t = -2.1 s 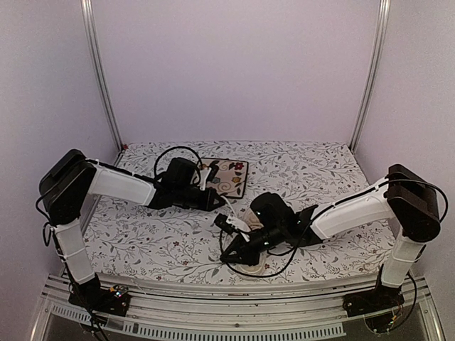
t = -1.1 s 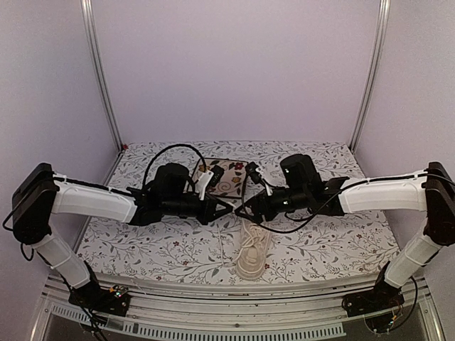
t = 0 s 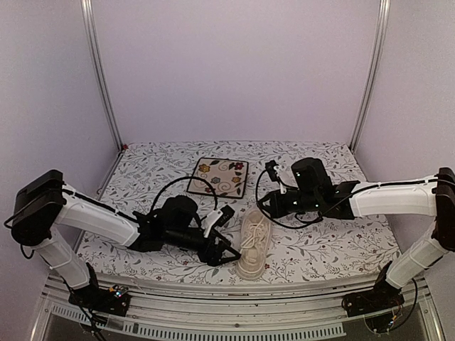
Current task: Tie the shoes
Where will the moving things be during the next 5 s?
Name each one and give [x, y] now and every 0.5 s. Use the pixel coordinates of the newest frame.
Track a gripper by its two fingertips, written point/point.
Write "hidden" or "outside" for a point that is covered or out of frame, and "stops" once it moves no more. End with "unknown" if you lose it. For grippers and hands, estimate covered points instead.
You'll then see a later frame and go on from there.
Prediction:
white shoelace: [252, 235] [253, 234] [257, 232] [261, 234] [261, 235] [257, 233] [258, 233] [261, 234] [261, 232] stops
robot's left gripper: [231, 246]/[240, 257] [233, 258]/[236, 262] [230, 250]/[230, 250] [212, 238]/[212, 238] [211, 239]/[211, 239] [231, 216]/[231, 216] [238, 217]/[238, 217] [261, 226]/[261, 227] [259, 228]/[259, 228] [255, 226]/[255, 226] [251, 225]/[251, 225]
robot's right gripper: [258, 204]/[259, 204] [261, 198]/[261, 198] [297, 193]/[297, 194] [334, 218]/[335, 218] [335, 226]/[336, 227] [331, 207]/[342, 215] [290, 225]/[305, 226] [299, 230]/[313, 237] [288, 218]/[303, 225] [282, 210]/[295, 213] [294, 214]/[294, 214]

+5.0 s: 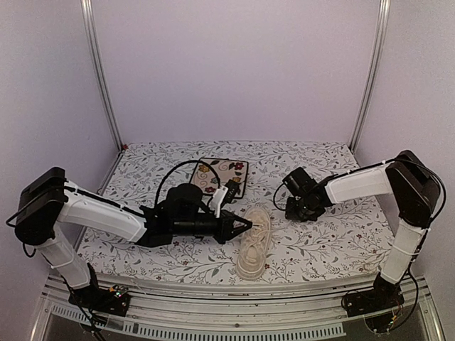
robot's right gripper: [295, 215]/[296, 215] [286, 193]/[287, 193] [233, 189]/[233, 189] [240, 195]/[252, 196] [252, 228]/[264, 221] [235, 233]/[252, 222] [241, 225]/[247, 222] [246, 221]/[247, 220] [246, 231]/[261, 224] [237, 231]/[252, 223] [242, 226]/[243, 226]

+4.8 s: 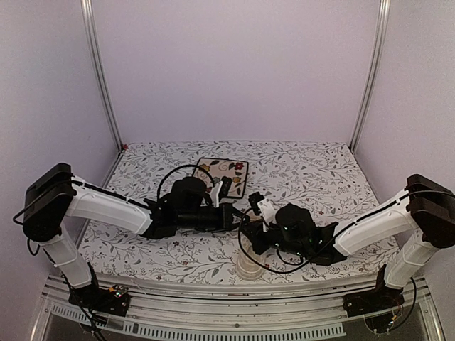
white shoelace: [253, 232] [252, 232] [251, 231] [250, 231] [250, 231] [250, 230] [251, 232] [252, 237] [250, 239] [249, 240] [247, 235]
robot's left gripper: [248, 219]/[248, 219] [237, 219]/[249, 218] [223, 220]/[231, 223] [226, 225]/[233, 228] [228, 228]/[233, 229] [231, 231]/[231, 231] [233, 234]/[233, 234] [255, 239]/[257, 238] [255, 248]/[262, 247] [232, 243]/[245, 245] [216, 246]/[230, 247]
robot's right gripper: [241, 227]/[243, 226] [249, 228]/[249, 228] [251, 229]/[251, 229] [251, 229]/[251, 229] [251, 229]/[251, 229] [251, 229]/[251, 229] [247, 220]/[247, 220] [247, 222]/[247, 222] stops

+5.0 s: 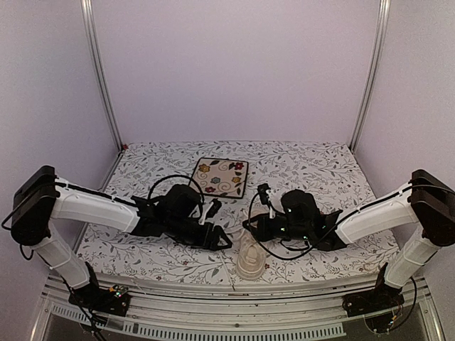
robot's left gripper: [218, 244]/[231, 245] [213, 253]/[225, 252] [225, 245]/[236, 246] [223, 244]/[228, 245] [196, 248]/[197, 248] [207, 252]/[207, 252] [259, 248]/[259, 248] [262, 253]/[270, 254] [225, 232]/[238, 234] [236, 211]/[249, 211] [247, 212]/[254, 212]

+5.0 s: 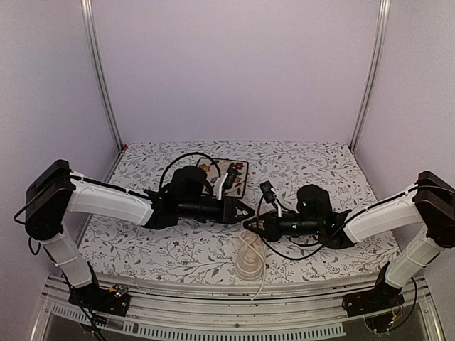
robot's left gripper: [249, 212]/[253, 212] [252, 212]/[252, 212] [252, 212]/[252, 212] [252, 212]/[252, 212] [252, 213]/[252, 213] [252, 215]/[252, 215] [235, 241]/[239, 241] [212, 230]/[226, 233] [232, 231]/[239, 232] [239, 236]/[243, 236] [243, 234]/[243, 234]
robot's right gripper: [244, 225]/[245, 225] [250, 226]/[257, 222] [262, 259]/[269, 255] [260, 261]/[265, 259] [265, 254]/[266, 254] [263, 226]/[264, 226] [262, 236]/[262, 236] [261, 241]/[261, 241] [263, 244]/[263, 244] [263, 246]/[263, 246] [262, 238]/[263, 238]

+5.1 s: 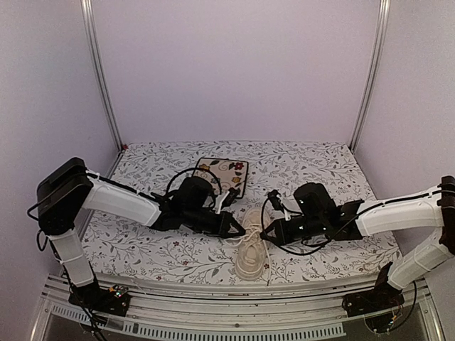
robot's left gripper: [243, 232]/[244, 232] [245, 228]/[245, 228] [245, 228]/[246, 228] [240, 229]/[243, 229] [233, 220]/[240, 219] [237, 228]/[242, 227] [235, 236]/[239, 236] [240, 232]/[240, 232] [245, 229]/[245, 229] [246, 230]/[246, 230] [237, 230]/[242, 230]
robot's right gripper: [261, 236]/[262, 236] [253, 235]/[253, 235] [246, 233]/[247, 233] [244, 233]/[244, 233] [245, 234]/[245, 234] [248, 235]/[249, 235] [248, 235]/[249, 235] [248, 235]/[249, 235] [247, 233]/[247, 233] [239, 233]/[240, 233] [241, 234]/[241, 234]

